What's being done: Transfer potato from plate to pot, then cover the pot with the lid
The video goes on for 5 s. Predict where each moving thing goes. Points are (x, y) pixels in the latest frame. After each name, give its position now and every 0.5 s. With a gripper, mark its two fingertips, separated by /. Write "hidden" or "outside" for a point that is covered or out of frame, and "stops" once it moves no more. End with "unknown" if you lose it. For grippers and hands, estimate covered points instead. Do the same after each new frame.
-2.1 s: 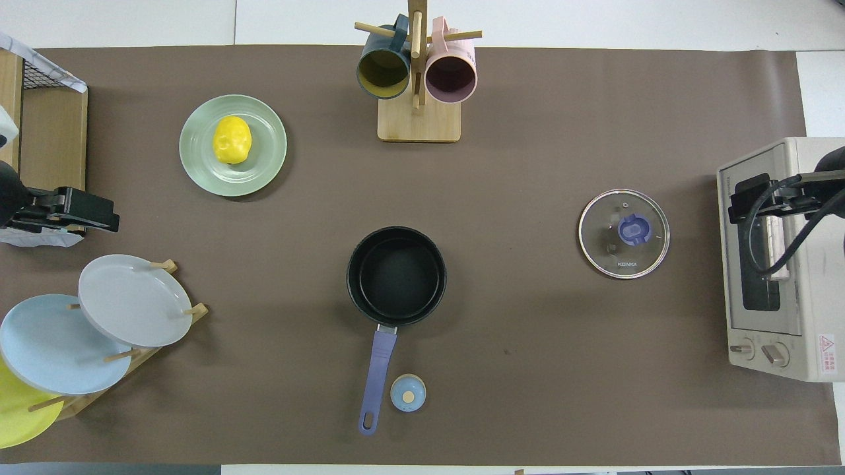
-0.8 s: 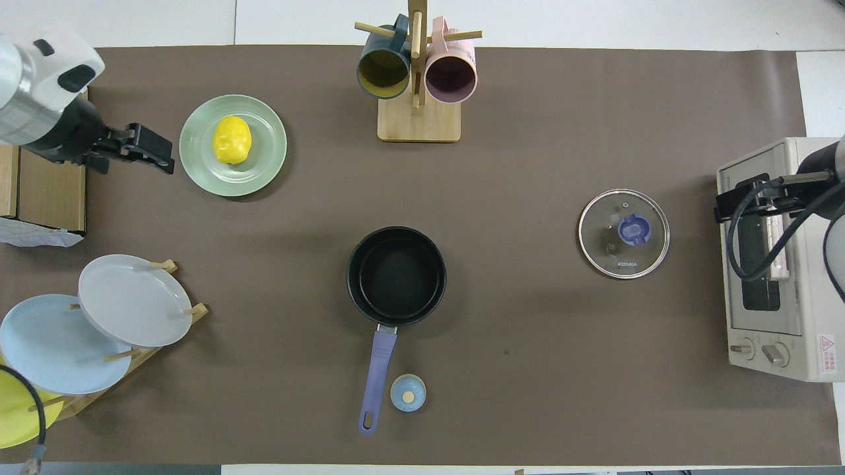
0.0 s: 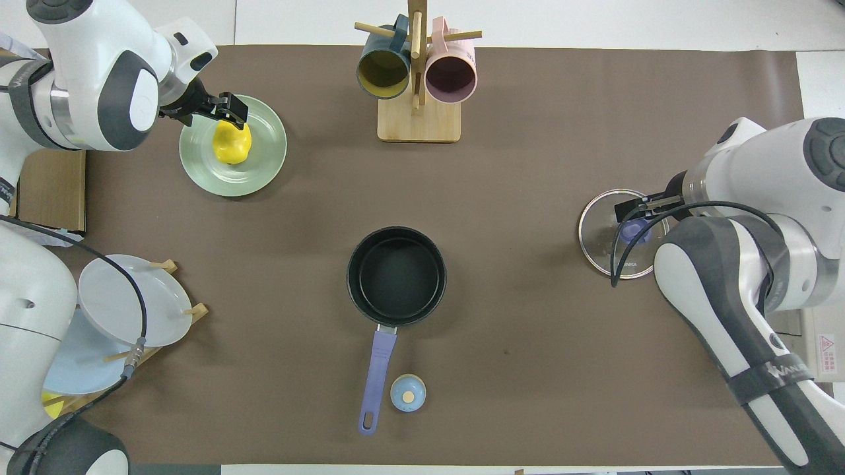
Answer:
yellow potato: (232, 140) (232, 140) (232, 140) (231, 140) (224, 129) (215, 151) (321, 235) (391, 277) (393, 277) (395, 281) hidden
glass lid with blue knob: (623, 234) (623, 234) (623, 234) (625, 234) (626, 234) (627, 234) (618, 230) (595, 219) (564, 213) (557, 214) (548, 216)
robot's left gripper: (242, 126)/(195, 123) (255, 133)/(210, 129) (257, 144)/(213, 140) (255, 145)/(215, 141) (247, 135)/(215, 133) (235, 144)/(195, 150) (369, 246)/(330, 257) (408, 265)/(373, 275) (414, 269)/(381, 278) (416, 285)/(383, 291) (426, 284)/(384, 291)
robot's right gripper: (677, 205)/(624, 215) (661, 219)/(613, 229) (664, 219)/(618, 230) (664, 222)/(618, 233) (659, 222)/(615, 233) (651, 225)/(620, 233) (648, 222)/(617, 231) (619, 206)/(583, 215) (589, 202)/(552, 210) (585, 203)/(549, 210) (572, 208)/(535, 214)

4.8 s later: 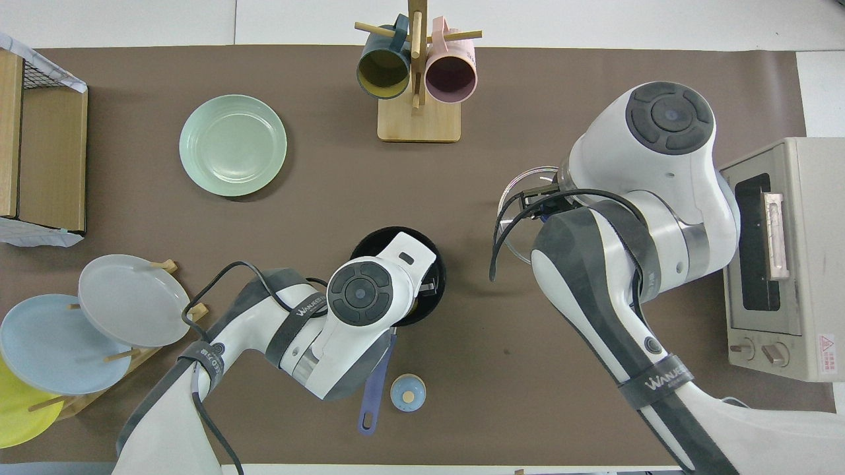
glass lid with blue knob: (549, 216) (547, 216) (534, 219) (477, 227) (411, 262) (398, 273) stops
robot's left gripper: (420, 288)/(387, 294) (416, 274)/(369, 283) (312, 221)/(253, 231) (156, 225)/(87, 229) (138, 244)/(67, 246) (130, 217)/(58, 217) (130, 216)/(58, 217) (127, 224)/(54, 225) (128, 222)/(56, 223) stops
robot's right gripper: (574, 207)/(537, 214) (572, 208)/(535, 214) (561, 211)/(523, 215) (475, 234)/(436, 235) (425, 268)/(387, 269) (423, 270)/(387, 272) (423, 266)/(387, 268) (412, 272)/(377, 276) (416, 269)/(381, 274) (416, 269)/(381, 274) (426, 266)/(376, 272)

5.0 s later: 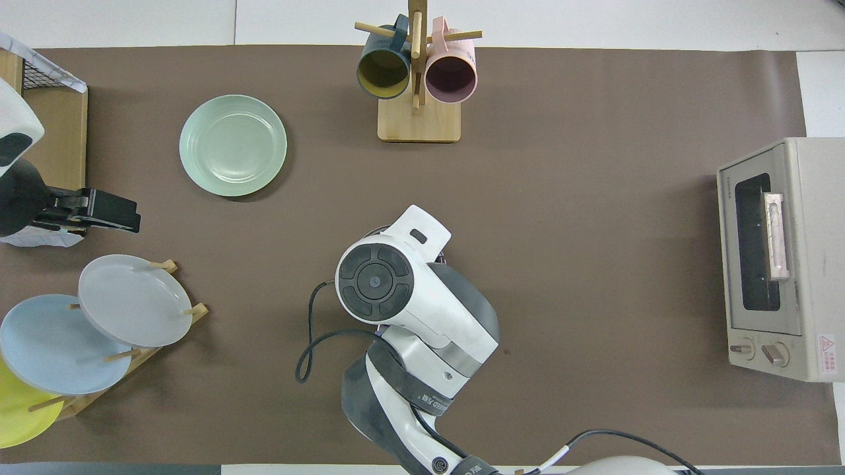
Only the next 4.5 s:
robot's left gripper: (134, 223)/(61, 223) (134, 223)/(61, 223) (131, 223)/(59, 223) (132, 222)/(59, 222) (132, 223)/(59, 222) (123, 221)/(48, 221) (118, 227)/(44, 228) (127, 236)/(54, 237) stops
robot's right gripper: (425, 267)/(377, 273) (432, 250)/(378, 255) (533, 194)/(470, 201) (727, 188)/(652, 204) (779, 211)/(705, 224) (785, 214)/(713, 227) (803, 216)/(731, 226) stops

